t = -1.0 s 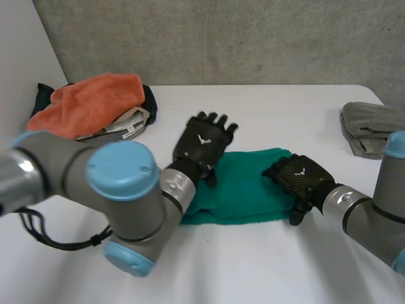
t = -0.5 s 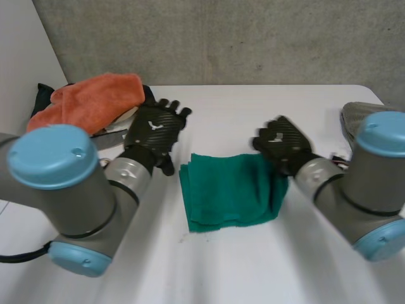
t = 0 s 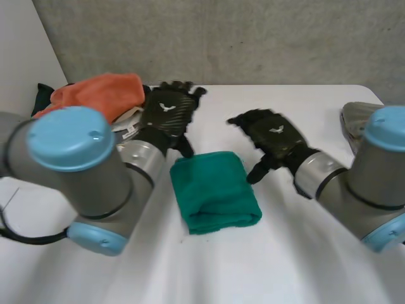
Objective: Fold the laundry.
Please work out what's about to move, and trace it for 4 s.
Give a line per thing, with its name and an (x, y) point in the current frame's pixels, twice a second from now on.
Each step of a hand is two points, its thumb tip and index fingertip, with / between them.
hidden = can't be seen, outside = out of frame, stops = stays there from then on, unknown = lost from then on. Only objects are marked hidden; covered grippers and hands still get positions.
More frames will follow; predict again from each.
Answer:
green towel: (215, 193) (215, 195) (211, 191) (208, 187) (204, 179) (294, 90) (370, 84) (381, 117) (381, 117)
left robot hand: (189, 155)/(203, 91) (189, 220)/(197, 166) (200, 203)/(222, 145) (212, 186)/(248, 125) (216, 172)/(261, 111) (214, 150)/(255, 83) (214, 143)/(253, 72) (211, 128)/(247, 51) (204, 103)/(236, 16)
right robot hand: (251, 181)/(229, 121) (247, 218)/(223, 171) (241, 214)/(217, 171) (236, 211)/(212, 172) (231, 197)/(208, 165) (319, 103)/(308, 72) outside outside outside

